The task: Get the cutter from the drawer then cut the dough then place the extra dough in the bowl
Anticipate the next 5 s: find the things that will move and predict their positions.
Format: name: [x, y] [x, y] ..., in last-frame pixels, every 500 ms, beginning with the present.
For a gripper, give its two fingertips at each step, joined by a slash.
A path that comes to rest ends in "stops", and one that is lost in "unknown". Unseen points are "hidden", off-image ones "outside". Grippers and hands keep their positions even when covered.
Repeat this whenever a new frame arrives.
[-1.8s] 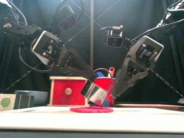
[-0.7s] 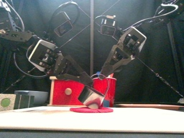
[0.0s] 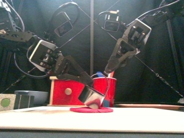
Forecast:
metal cookie cutter with handle: [93, 94] [93, 94] [93, 94] [87, 86] [84, 79] [103, 78] [128, 77] [153, 77] [157, 88] [153, 97] [150, 97]
pink dough ring: [92, 110] [92, 110] [92, 110] [85, 110] [84, 110] stops
robot's left gripper: [90, 77]/[88, 76] [89, 77]/[87, 77] [89, 78]/[87, 77] [90, 66]/[88, 64] [89, 56]/[86, 52] [83, 55]/[77, 50] [81, 61]/[74, 56] [80, 71]/[74, 69] [80, 76]/[75, 75] [80, 76]/[75, 75] [81, 78]/[80, 76]
robot's right gripper: [106, 61]/[103, 67] [102, 68]/[98, 75] [98, 71]/[95, 77] [95, 71]/[94, 74] [94, 70]/[93, 73] [100, 69]/[99, 72] [109, 61]/[107, 64] [149, 60]/[146, 65] [155, 77]/[152, 81] [145, 73]/[141, 82] [129, 68]/[125, 76]

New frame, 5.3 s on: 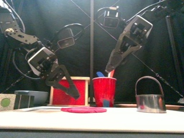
pink dough ring: [84, 110] [84, 110] [84, 108] [84, 107] [68, 90] [52, 73] [40, 74] [35, 84] [35, 86] [35, 86] [34, 88]
robot's left gripper: [79, 89]/[77, 87] [82, 98]/[78, 99] [83, 103]/[79, 104] [84, 96]/[81, 96] [71, 50]/[69, 45] [49, 48]/[49, 44] [39, 62]/[40, 60] [34, 72]/[36, 69] [32, 79]/[36, 74] [31, 80]/[38, 73] [30, 82]/[38, 73]
robot's right gripper: [109, 60]/[105, 67] [103, 58]/[100, 66] [105, 61]/[102, 69] [105, 62]/[102, 69] [105, 65]/[103, 72] [106, 67]/[104, 74] [110, 71]/[107, 77] [109, 72]/[107, 77] [109, 72]/[107, 77] [108, 71]/[106, 76] [108, 70]/[106, 76]

